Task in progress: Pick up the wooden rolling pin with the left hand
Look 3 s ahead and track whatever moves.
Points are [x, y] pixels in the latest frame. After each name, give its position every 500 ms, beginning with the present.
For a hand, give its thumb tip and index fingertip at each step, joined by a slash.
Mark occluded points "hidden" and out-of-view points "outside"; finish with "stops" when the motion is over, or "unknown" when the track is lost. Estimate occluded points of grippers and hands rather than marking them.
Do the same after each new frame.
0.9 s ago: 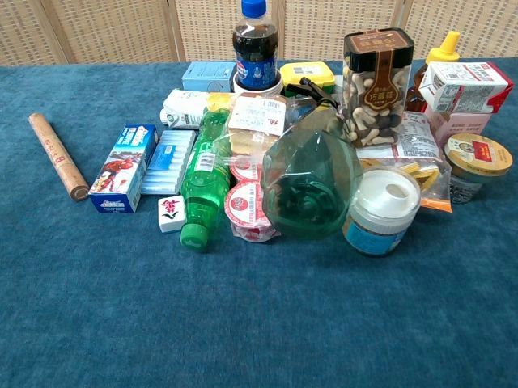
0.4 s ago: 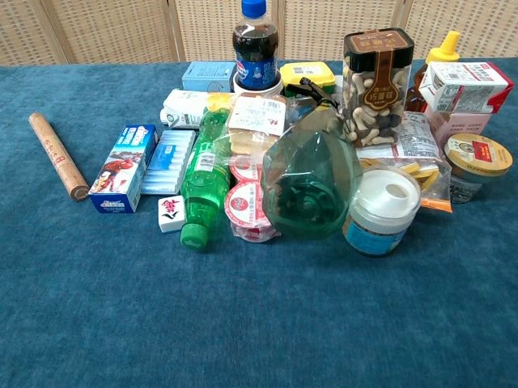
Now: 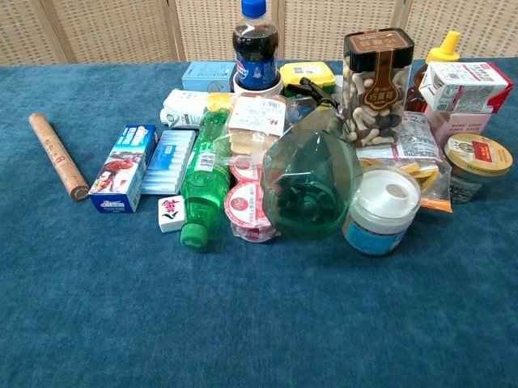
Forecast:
wooden rolling pin: [58, 156] [58, 156] [58, 156] [58, 171] [52, 163] [45, 126] hidden
left robot hand: outside [19, 176]/[57, 115] [46, 174]/[74, 141] [53, 177]/[58, 160] [45, 170]/[48, 153] [40, 133]/[40, 117] outside

